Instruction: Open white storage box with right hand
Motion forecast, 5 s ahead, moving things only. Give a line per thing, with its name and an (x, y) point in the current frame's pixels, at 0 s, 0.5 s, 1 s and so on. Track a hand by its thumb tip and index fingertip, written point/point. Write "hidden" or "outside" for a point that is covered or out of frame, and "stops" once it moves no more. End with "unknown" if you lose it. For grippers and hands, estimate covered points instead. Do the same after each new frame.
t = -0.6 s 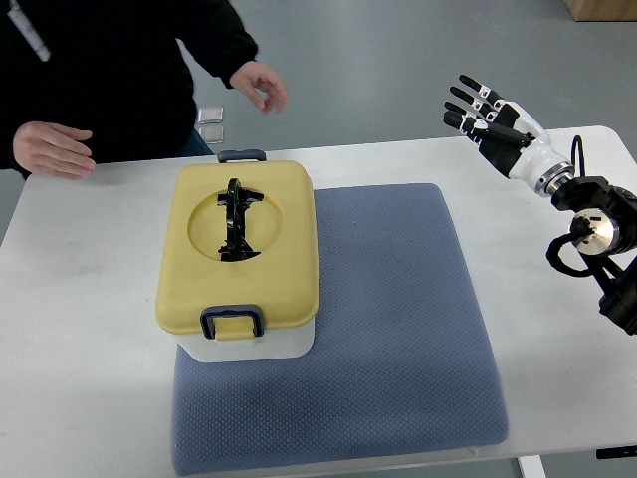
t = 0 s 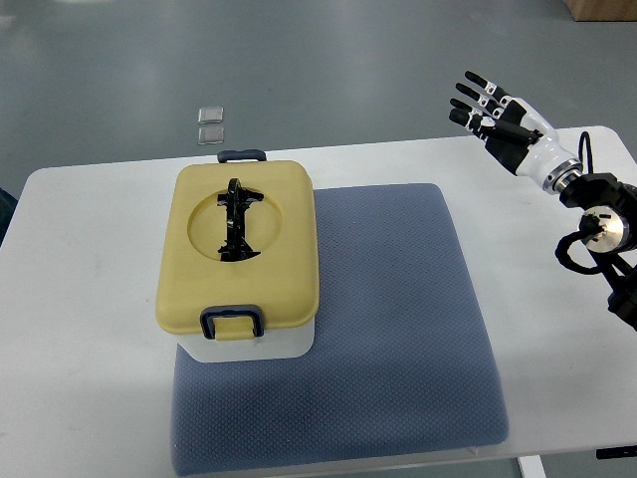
white and black robot hand: (481, 128)/(467, 74) (475, 131)/(458, 74) (469, 133)/(450, 75) (462, 137)/(439, 76) (437, 139)/(405, 74) (366, 125)/(319, 42) (303, 127)/(236, 40) (274, 191)/(177, 146) (253, 216)/(164, 205) (261, 225)/(201, 230) (249, 219)/(218, 227)

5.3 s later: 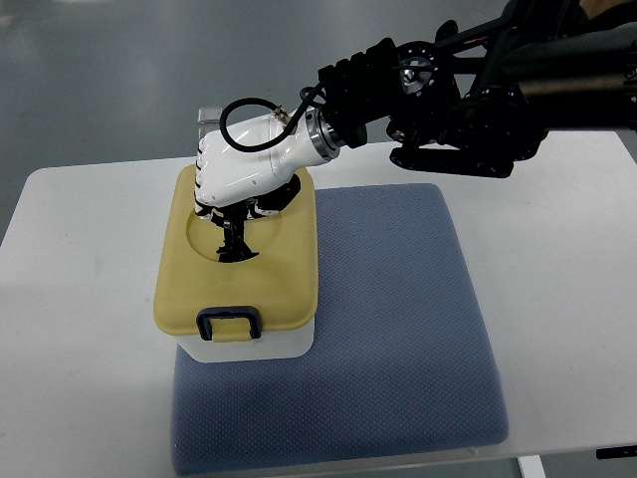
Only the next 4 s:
yellow box lid with black handle: (237, 246) (282, 197) (327, 148) (383, 152) (420, 200) (408, 246) (396, 263) stops
white and black robot hand: (245, 214)/(223, 223) (299, 159)/(276, 163) (353, 104)/(329, 104) (414, 109)/(391, 106) (451, 162)/(429, 157) (434, 218)/(412, 213) (415, 192)/(402, 181) (410, 112)/(413, 90) (405, 32)/(423, 0)

